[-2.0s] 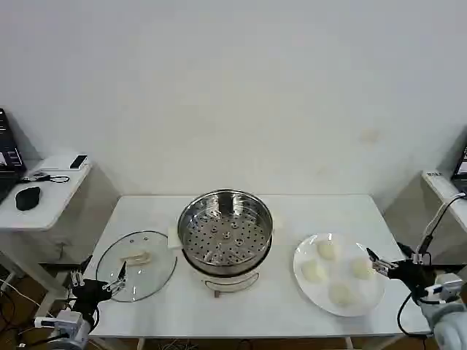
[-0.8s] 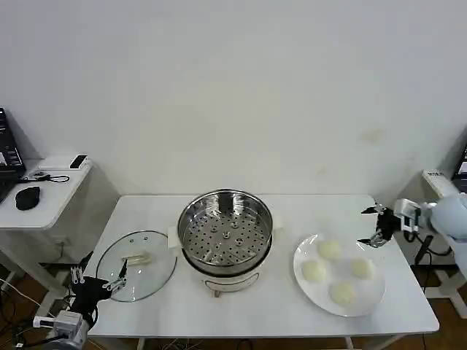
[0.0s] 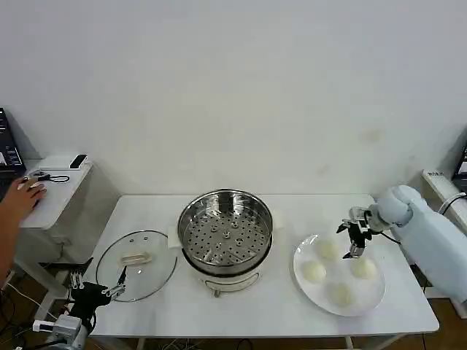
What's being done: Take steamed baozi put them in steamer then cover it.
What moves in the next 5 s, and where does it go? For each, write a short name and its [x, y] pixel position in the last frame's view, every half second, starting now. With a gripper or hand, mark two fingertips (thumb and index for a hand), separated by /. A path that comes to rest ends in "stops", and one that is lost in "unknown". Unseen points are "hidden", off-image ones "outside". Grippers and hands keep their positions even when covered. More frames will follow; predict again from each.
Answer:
white baozi: [329, 249] [329, 249] [329, 249] [329, 248] [331, 244] [322, 222] [293, 194] [259, 184] [234, 191] [226, 201] [223, 205]
human hand: [22, 179]/[36, 178] [15, 190]/[24, 182] [15, 190]/[24, 183] [15, 190]/[24, 183] [15, 190]/[24, 183] [15, 190]/[24, 183] [15, 190]/[24, 183] [13, 186]/[23, 180] [9, 182]/[21, 176] outside outside
robot's left gripper: [97, 256]/[127, 263] [97, 256]/[126, 264] [98, 257]/[126, 265] [97, 257]/[125, 264] [98, 258]/[127, 265] [101, 259]/[130, 266] [96, 259]/[125, 266] [96, 260]/[125, 267] [94, 266]/[123, 273] stops
robot's right gripper: [338, 259]/[334, 238] [331, 260]/[326, 239] [329, 262]/[325, 242] [328, 259]/[325, 243] [330, 257]/[327, 242] [322, 235]/[320, 219] [289, 200]/[285, 183] [256, 193]/[250, 177] [235, 203]/[220, 191] [232, 211]/[216, 204] [226, 217]/[209, 211]

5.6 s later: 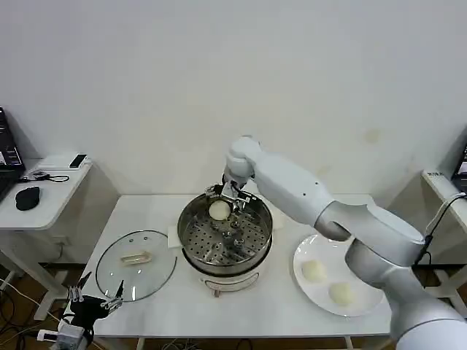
white baozi: [314, 271] [314, 271] [314, 271] [314, 271] [314, 271] [314, 270] [313, 270] [312, 269] [315, 263] [310, 236] [277, 201]
robot's left gripper: [95, 270]/[124, 277] [98, 268]/[126, 276] [105, 265]/[133, 274] [109, 269]/[137, 278] [107, 271]/[134, 280] [106, 274]/[134, 282] [106, 275]/[133, 283] [106, 275]/[133, 283] [106, 275]/[133, 283] [107, 269]/[134, 277] [105, 266]/[133, 273]
robot's right gripper: [230, 217]/[209, 209] [231, 204]/[211, 191] [276, 197]/[266, 174] [318, 237]/[312, 213] [324, 271]/[319, 248] [319, 283]/[315, 261] [314, 284]/[310, 262] [311, 281]/[308, 263] [312, 278]/[310, 260] [312, 250]/[310, 232] [277, 207]/[276, 188]

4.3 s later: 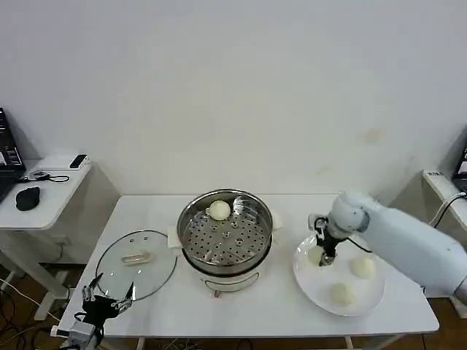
white baozi: [318, 255] [297, 206] [246, 194] [213, 206] [200, 222] [197, 231] [196, 235] stops
robot's left gripper: [107, 272]/[134, 279] [105, 268]/[133, 275] [104, 264]/[132, 272] [104, 263]/[132, 271] [104, 264]/[132, 271] [104, 265]/[132, 272] [103, 266]/[131, 272] [111, 264]/[138, 271] [116, 265]/[144, 273] [115, 268]/[143, 276] [114, 272]/[141, 279]
robot's right gripper: [316, 268]/[314, 250] [295, 219]/[294, 201] [245, 203]/[244, 185] [210, 220]/[208, 201] [196, 236]/[195, 218] [195, 245]/[194, 227] [195, 246]/[194, 225] [225, 231]/[220, 208] [295, 241]/[287, 216] [336, 283]/[325, 257] [351, 302]/[339, 277]

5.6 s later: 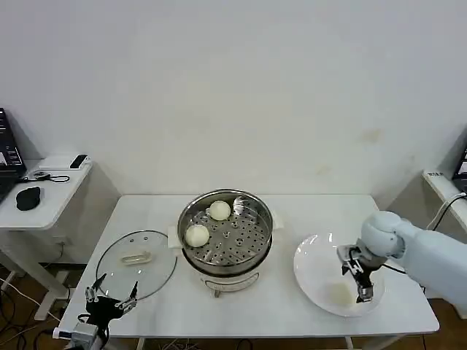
white baozi: [342, 293] [342, 293] [342, 293] [343, 287] [339, 271] [309, 222] [264, 200] [232, 217] [223, 240] [221, 249] [221, 251]
robot's right gripper: [353, 305]/[341, 281] [348, 308]/[337, 284] [347, 309]/[337, 288] [345, 307]/[337, 289] [343, 290]/[335, 272] [312, 235]/[304, 217] [266, 209]/[254, 194] [240, 228]/[222, 217] [233, 248]/[214, 241] [230, 257]/[211, 252] [228, 261]/[208, 256]

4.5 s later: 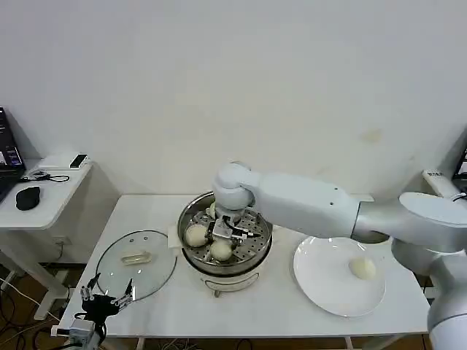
robot's right gripper: [230, 257]/[211, 252] [228, 261]/[208, 256] [231, 259]/[205, 253] [241, 226]/[218, 213] [297, 219]/[286, 196] [345, 249]/[338, 225] [360, 274]/[353, 251] [360, 281]/[353, 259] [363, 283]/[356, 261] [363, 281]/[357, 261] [364, 278]/[358, 259]

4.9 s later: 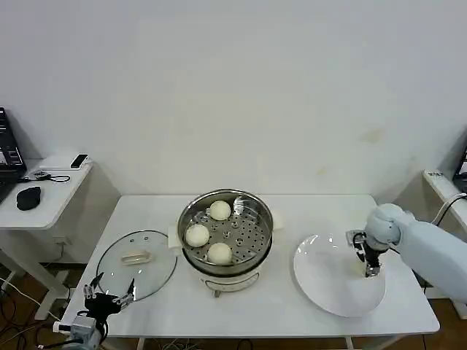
white baozi: [363, 266] [358, 249] [308, 208] [269, 206] [245, 213] [245, 224] [247, 227] stops
robot's left gripper: [107, 270]/[134, 276] [111, 267]/[138, 273] [107, 261]/[135, 267] [107, 254]/[135, 261] [105, 253]/[134, 259] [105, 253]/[134, 260] [106, 255]/[134, 261] [105, 253]/[133, 260] [108, 254]/[136, 260] [109, 253]/[138, 259] [99, 251]/[130, 258]
robot's right gripper: [363, 279]/[357, 260] [359, 264]/[355, 244] [309, 224]/[306, 204] [261, 211]/[258, 191] [242, 228]/[239, 209] [246, 239]/[242, 221] [249, 241]/[244, 220] [248, 211]/[247, 189] [262, 138]/[275, 114] [319, 139]/[344, 126] [340, 198]/[365, 195]

